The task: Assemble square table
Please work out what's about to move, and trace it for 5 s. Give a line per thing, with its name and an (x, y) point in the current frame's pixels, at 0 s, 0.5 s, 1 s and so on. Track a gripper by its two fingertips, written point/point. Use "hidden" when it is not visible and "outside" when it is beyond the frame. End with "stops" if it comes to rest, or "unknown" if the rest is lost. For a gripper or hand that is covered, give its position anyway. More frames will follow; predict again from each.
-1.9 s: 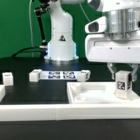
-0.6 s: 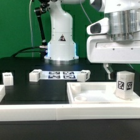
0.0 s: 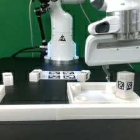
gripper: (114, 81)/(139, 79) (115, 82)/(137, 78) (119, 81)/(131, 78) (119, 81)/(130, 79) (118, 80)/(130, 80) (121, 80)/(132, 81) (121, 80)/(134, 82) (115, 80)/outside (114, 81)/(139, 79) (114, 83)/(136, 78) (117, 83)/(133, 78)

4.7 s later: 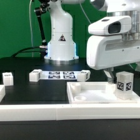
gripper: (115, 83)/(135, 78) (120, 82)/(130, 79) (119, 82)/(130, 80) (119, 81)/(130, 81) (120, 81)/(131, 82) (122, 81)/(131, 82) (118, 80)/(135, 83) (114, 81)/(139, 83) (114, 82)/outside (114, 84)/(138, 80) (115, 85)/(135, 80)

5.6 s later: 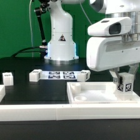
gripper: (121, 83)/(129, 81) (120, 83)/(130, 81) (119, 82)/(131, 82) (121, 81)/(131, 83) (122, 81)/(131, 83) (114, 81)/(139, 84) (113, 83)/(139, 82) (116, 84)/(139, 81) (116, 85)/(134, 80) (120, 84)/(129, 82) (120, 84)/(129, 82)

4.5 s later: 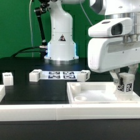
white table leg: (125, 87) (125, 87) (124, 87) (121, 87) (118, 87) (117, 87) stops
white square tabletop: (100, 93) (100, 93) (99, 93) (96, 93) (94, 93) stops
gripper: (120, 84)/(129, 82) (120, 84)/(129, 82) (119, 83)/(131, 83) (114, 83)/(125, 84) (110, 80)/(130, 82) (106, 72)/(131, 73) (104, 72)/(129, 73) (94, 68)/(118, 68) (89, 69)/(112, 69) (80, 66)/(99, 67) (74, 67)/(92, 68)

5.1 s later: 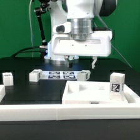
white table leg: (84, 76) (84, 76) (84, 76) (84, 76) (84, 76) (84, 76) (83, 76) (83, 75) (81, 72) (79, 68) (78, 66)
gripper: (71, 68)/(89, 69) (70, 70)/(87, 71) (71, 69)/(89, 70) (71, 68)/(89, 69) (71, 69)/(88, 70) (71, 71)/(88, 73) (72, 74)/(89, 76) (75, 75)/(88, 77) (78, 76)/(85, 76) (76, 71)/(84, 71) (74, 66)/(83, 67)

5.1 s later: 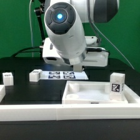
white table leg: (78, 65) (78, 61) (78, 63) (74, 66) (73, 66) (72, 66) (72, 67) (68, 70) (71, 70) (73, 73) (75, 77)
gripper: (74, 67)/(83, 67) (73, 61)/(82, 61) (73, 63)/(82, 63) (69, 61)/(79, 60) (67, 61)/(77, 61) (67, 60)/(77, 60) (67, 61)/(77, 61) (63, 62)/(74, 63) (66, 63)/(77, 64) (64, 64)/(76, 64) (68, 69)/(79, 69)

